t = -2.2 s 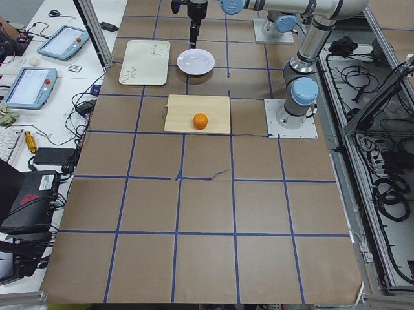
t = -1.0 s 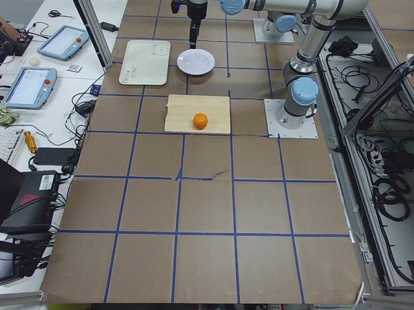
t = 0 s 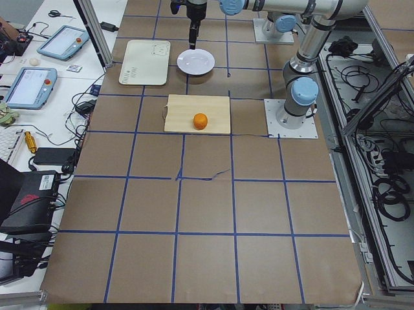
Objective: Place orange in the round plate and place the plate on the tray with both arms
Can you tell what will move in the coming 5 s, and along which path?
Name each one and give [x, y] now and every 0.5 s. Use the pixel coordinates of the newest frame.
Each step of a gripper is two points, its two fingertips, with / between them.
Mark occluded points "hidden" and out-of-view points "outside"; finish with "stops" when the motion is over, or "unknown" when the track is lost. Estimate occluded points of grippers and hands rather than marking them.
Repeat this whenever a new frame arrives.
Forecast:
orange: [201, 121] [201, 121] [201, 121] [201, 121] [201, 121] [199, 117] [196, 110] [196, 84] [197, 61] stops
right gripper: [192, 50]/[192, 45] [193, 62]/[192, 56] [194, 76]/[193, 68] [195, 96]/[196, 88] [197, 116]/[200, 108] [197, 123]/[200, 113] [195, 118]/[197, 107] [197, 91]/[196, 80] [199, 67]/[196, 57] [203, 63]/[197, 55] [198, 55]/[195, 47]

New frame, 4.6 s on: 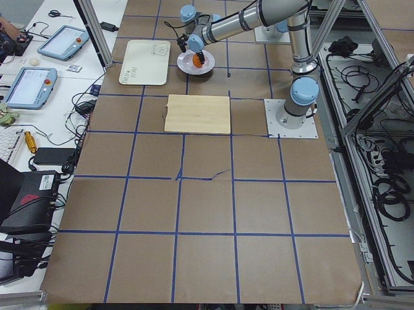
orange: [199, 60] [198, 60] [198, 60] [198, 60] [198, 60] [198, 60] [198, 60] [198, 60] [198, 60] [194, 57] [190, 54]
round white plate: [196, 62] [196, 62] [196, 62] [196, 62] [196, 62] [196, 62] [196, 62] [196, 62] [196, 62] [192, 59] [187, 55]
right gripper: [203, 64]/[197, 56] [197, 53]/[194, 46] [191, 42]/[191, 36] [191, 40]/[191, 35] [193, 41]/[193, 36] stops

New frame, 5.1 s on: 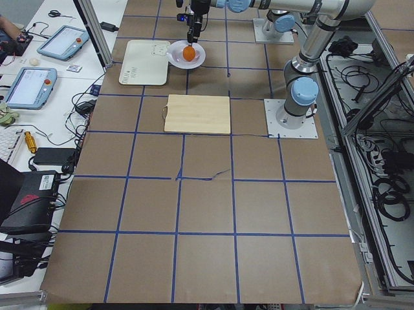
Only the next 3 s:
orange: [189, 54] [166, 51] [149, 52] [143, 60] [142, 57] stops
round white plate: [186, 54] [163, 52] [148, 52] [146, 58] stops
left gripper: [190, 45]/[191, 43] [169, 44]/[170, 42] [154, 44]/[156, 42] [151, 48]/[156, 46] [152, 37]/[159, 34] outside outside

